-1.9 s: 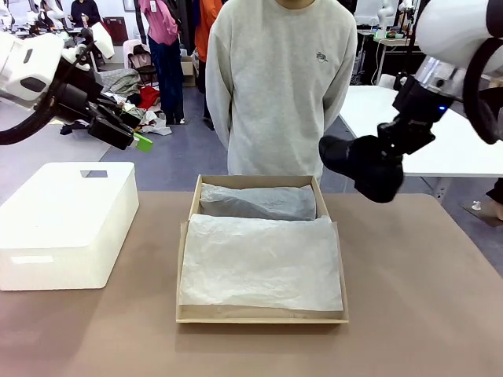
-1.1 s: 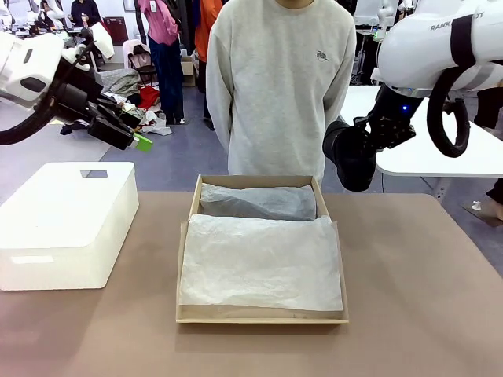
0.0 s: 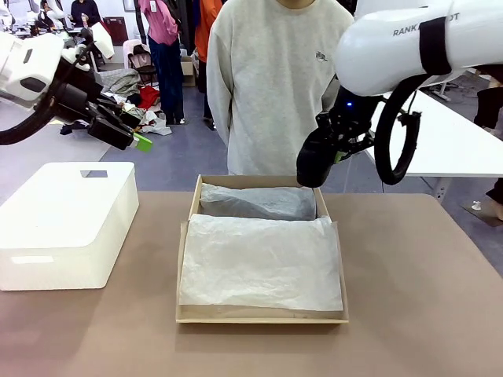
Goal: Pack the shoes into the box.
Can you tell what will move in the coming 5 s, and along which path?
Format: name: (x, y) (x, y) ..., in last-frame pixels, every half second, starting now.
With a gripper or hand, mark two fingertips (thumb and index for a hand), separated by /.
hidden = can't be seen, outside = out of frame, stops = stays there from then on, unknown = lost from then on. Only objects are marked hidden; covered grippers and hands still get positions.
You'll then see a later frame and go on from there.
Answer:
black leather shoe: (321, 156) (295, 157) (292, 160) (291, 161) (270, 167) (258, 177) (257, 185) (261, 192) (258, 197) (255, 202) (253, 208)
robot's right gripper: (335, 161)/(334, 160) (302, 162)/(301, 161) (294, 167)/(293, 166) (291, 168)/(290, 167) (263, 171)/(263, 170) (243, 181)/(242, 180) (240, 190)/(240, 189) (243, 197)/(243, 196) (240, 203)/(240, 202) (238, 208)/(239, 207) (234, 213)/(234, 212)

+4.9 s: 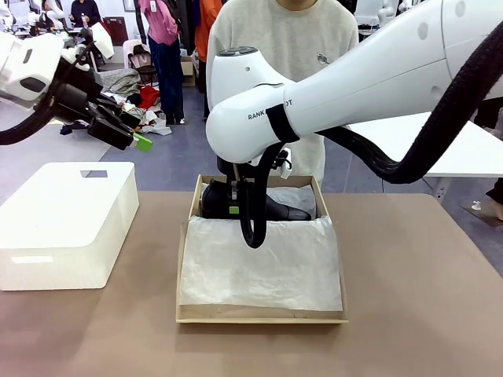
black leather shoe: (253, 207) (254, 213) (255, 220) (255, 220) (255, 220) (255, 220) (254, 219) (255, 213) (255, 216) (255, 218) hidden
white tissue paper sheet: (261, 262) (260, 261) (259, 259) (259, 259) (259, 259) (259, 259) (259, 259) (259, 259) (259, 259) (259, 259) (260, 243)
hand on the left: outside outside outside outside outside (223, 185)/(215, 192) (235, 198)/(227, 206) (246, 206)/(237, 213) (243, 218)/(236, 225) (241, 255)/(227, 280) (243, 239)/(230, 262)
hand on the right: outside outside outside outside outside outside outside (314, 177)/(321, 187) (287, 156)/(288, 163) (281, 150)/(281, 157) (279, 153)/(280, 163)
robot's right gripper: (235, 212)/(235, 211) (233, 214)/(234, 205) (236, 200)/(238, 179) (241, 197)/(243, 171) (283, 191)/(266, 164) (354, 180)/(313, 166) (382, 174)/(337, 174) (382, 174)/(337, 174) (384, 168)/(342, 174) (400, 161)/(371, 178) (389, 168)/(379, 182)

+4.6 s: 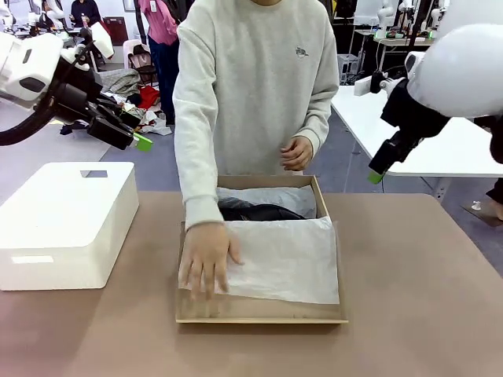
white tissue paper sheet: (259, 259) (260, 238) (261, 218) (262, 202) (261, 204) stops
hand on the left: (241, 263)/(226, 292) (243, 233)/(231, 255) (245, 203)/(237, 218) (247, 177)/(241, 186) (247, 167)/(239, 180) (248, 156)/(237, 174) (238, 167)/(229, 181) (229, 178)/(221, 189) (222, 187)/(215, 195) outside outside
hand on the right: (281, 150)/(281, 156) (278, 154)/(279, 165) (275, 158)/(277, 173) (274, 159)/(278, 178) (282, 148)/(287, 171) (290, 137)/(296, 164) (300, 156)/(305, 176) (310, 174)/(314, 187) (318, 188)/(321, 196) outside outside
robot's right gripper: (398, 161)/(372, 179) (388, 170)/(381, 183) (381, 180)/(381, 183) (375, 183)/(375, 184) (375, 183)/(375, 183) (378, 190)/(378, 191) (377, 206)/(377, 207) (367, 219)/(367, 219) (367, 219)/(367, 220) (362, 225)/(362, 225) (352, 237)/(352, 237)

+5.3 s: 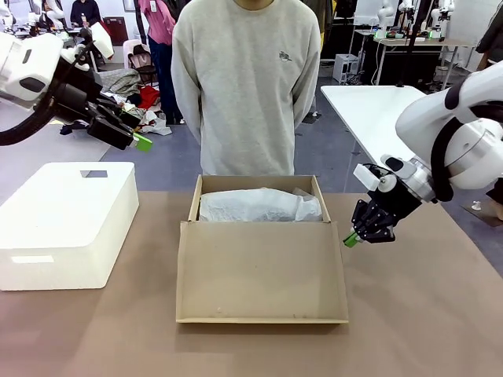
cardboard shoebox with hinged lid: (261, 249) (261, 249) (261, 249) (261, 249) (262, 248) (262, 240) (261, 225) (259, 202) (259, 196) (259, 216) (259, 216)
robot's right gripper: (348, 244)/(348, 245) (341, 254)/(342, 254) (334, 256)/(335, 256) (330, 259)/(331, 259) (333, 263)/(333, 263) (332, 253)/(332, 253) (330, 237)/(330, 238) (328, 216)/(328, 216) (323, 199)/(324, 199) (321, 192)/(321, 193) (321, 194)/(321, 194)

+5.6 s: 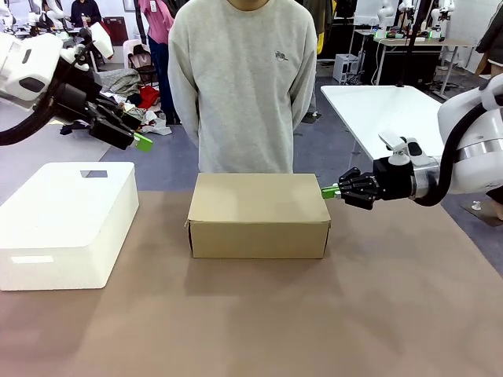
robot's left gripper: (150, 146)/(140, 126) (160, 157)/(154, 150) (175, 157)/(175, 156) (190, 164)/(190, 164) (190, 163)/(190, 163) (200, 163)/(200, 163) (222, 167)/(221, 167) (237, 172)/(237, 172) (251, 171)/(251, 171) (257, 171)/(257, 171) (259, 178)/(259, 178)
robot's right gripper: (323, 194)/(323, 194) (331, 181)/(331, 188) (338, 176)/(335, 194) (342, 179)/(338, 203) (343, 179)/(338, 202) (349, 164)/(336, 182) (353, 154)/(334, 174) (363, 139)/(341, 160) stops

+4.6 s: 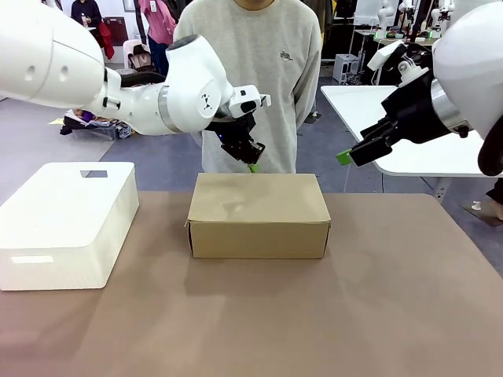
cardboard shoebox with hinged lid: (259, 216) (259, 216) (259, 216) (259, 216) (259, 216) (259, 216) (259, 216) (259, 216) (270, 211) (283, 205) (372, 166)
hand on the left: outside outside outside outside outside outside outside (196, 173)/(191, 181) (207, 169)/(200, 184) (219, 165)/(211, 187) (327, 151)/(336, 176)
hand on the right: outside outside outside outside outside outside outside (339, 167)/(335, 174) (334, 165)/(337, 176) (328, 162)/(340, 177) (367, 123)/(382, 130)
robot's left gripper: (258, 171)/(257, 171) (259, 180)/(259, 180) (259, 180)/(258, 180) (252, 156)/(252, 156) (253, 159)/(252, 159) (254, 157)/(254, 157) (230, 163)/(227, 162) (199, 167)/(183, 160) (187, 159)/(158, 145) (188, 146)/(157, 131) (188, 147)/(158, 131)

